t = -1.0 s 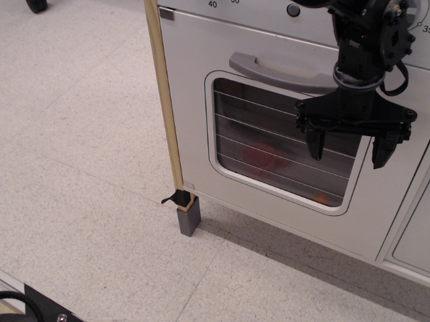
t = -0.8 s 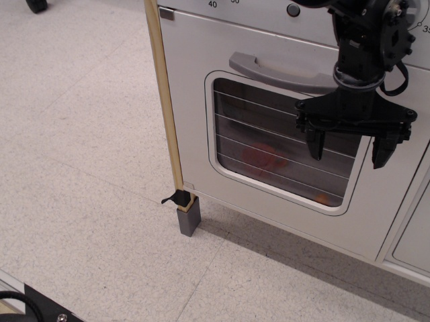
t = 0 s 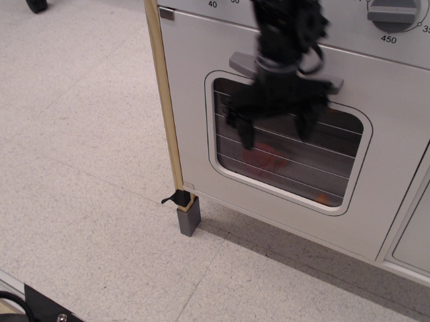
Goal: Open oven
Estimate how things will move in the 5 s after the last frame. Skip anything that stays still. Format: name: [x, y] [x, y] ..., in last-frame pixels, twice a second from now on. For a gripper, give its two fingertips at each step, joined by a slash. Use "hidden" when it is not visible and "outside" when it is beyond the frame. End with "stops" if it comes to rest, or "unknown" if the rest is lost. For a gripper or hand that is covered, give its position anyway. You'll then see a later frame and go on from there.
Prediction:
white oven door with window and gray handle: [290, 133] [290, 133] [290, 133] [290, 133] [290, 133] [288, 145] [285, 157] [286, 155] [290, 146] [289, 149] [288, 152]
black robot gripper: [248, 149]/[304, 140] [236, 96]/[285, 75] [241, 83]/[277, 50] [254, 106]/[282, 68] [268, 119]/[287, 78] [246, 125]/[270, 85] [224, 132]/[254, 91] [225, 112]/[257, 71] [260, 83]/[291, 38] [299, 106]/[330, 58] [306, 134]/[340, 80]

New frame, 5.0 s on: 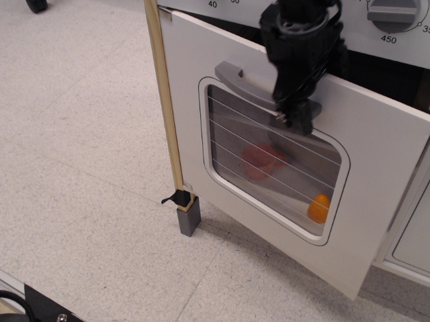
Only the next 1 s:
white oven door with window and gray handle: [288, 152] [265, 172] [242, 192]
black robot gripper: [306, 134]/[340, 80] [245, 131]/[291, 89] [183, 129]/[242, 97]

